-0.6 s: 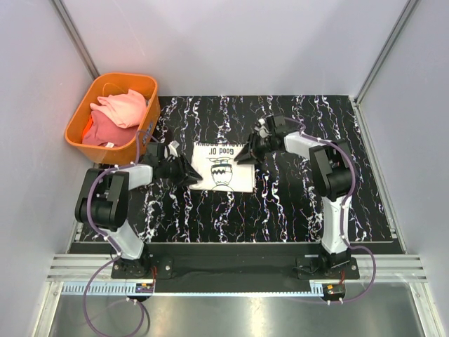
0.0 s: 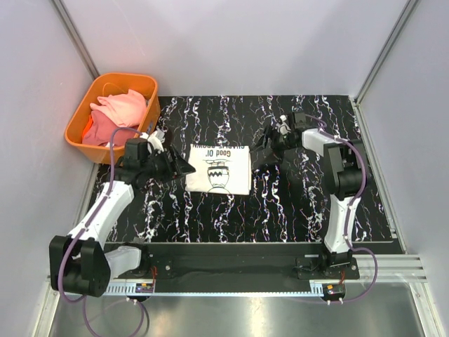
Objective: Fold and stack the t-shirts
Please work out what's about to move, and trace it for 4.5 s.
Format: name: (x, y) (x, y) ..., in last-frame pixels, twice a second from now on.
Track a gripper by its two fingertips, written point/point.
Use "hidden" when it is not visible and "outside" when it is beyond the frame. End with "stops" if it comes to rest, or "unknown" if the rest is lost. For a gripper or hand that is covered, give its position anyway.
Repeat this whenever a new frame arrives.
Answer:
folded white printed t-shirt: (219, 169) (219, 169) (219, 169) (236, 168) (289, 174) (328, 190) (344, 201) (351, 207) (352, 209) (353, 210)
robot's left gripper: (183, 175)/(195, 169) (183, 185)/(194, 179) (183, 184)/(194, 178) (183, 185)/(193, 179) (186, 186)/(197, 181) (191, 190)/(201, 186) (194, 192)/(204, 188) (195, 192)/(205, 188) (199, 195)/(209, 192) (198, 207)/(208, 204)
robot's right gripper: (251, 152)/(261, 162) (248, 145)/(256, 153) (243, 150)/(247, 154) (268, 161)/(268, 161) (328, 185)/(328, 185) (365, 210)/(365, 210) (376, 225)/(376, 225) (386, 234)/(386, 234) (393, 209)/(396, 223) (313, 186)/(322, 197)

